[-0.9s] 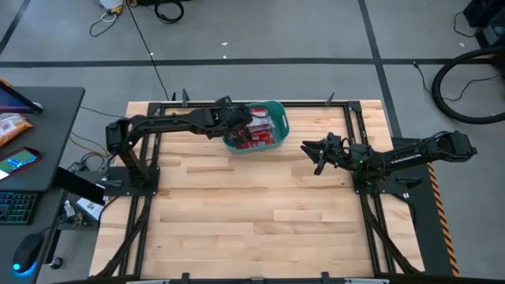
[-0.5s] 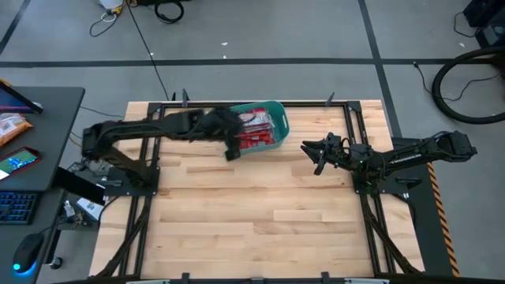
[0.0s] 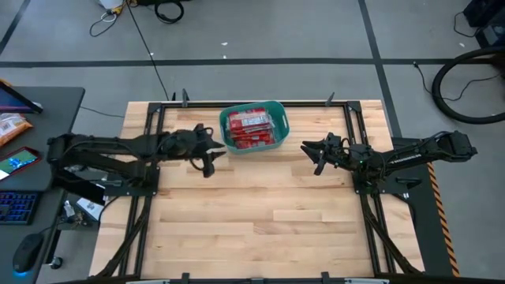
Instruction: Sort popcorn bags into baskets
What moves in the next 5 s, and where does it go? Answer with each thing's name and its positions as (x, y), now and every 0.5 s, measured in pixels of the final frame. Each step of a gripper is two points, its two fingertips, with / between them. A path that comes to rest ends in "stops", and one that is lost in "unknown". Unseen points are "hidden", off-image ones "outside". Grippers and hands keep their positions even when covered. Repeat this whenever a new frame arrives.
robot's left gripper: (225, 146)/(227, 152) (220, 151)/(221, 157) (215, 162)/(217, 168) (207, 160)/(208, 166) (203, 157)/(204, 163) (202, 160)/(203, 166) stops
robot's right gripper: (301, 146)/(303, 142) (301, 146)/(303, 143) (328, 131)/(327, 127) (352, 121)/(349, 118) (350, 122)/(348, 119) (316, 146)/(317, 142) stops

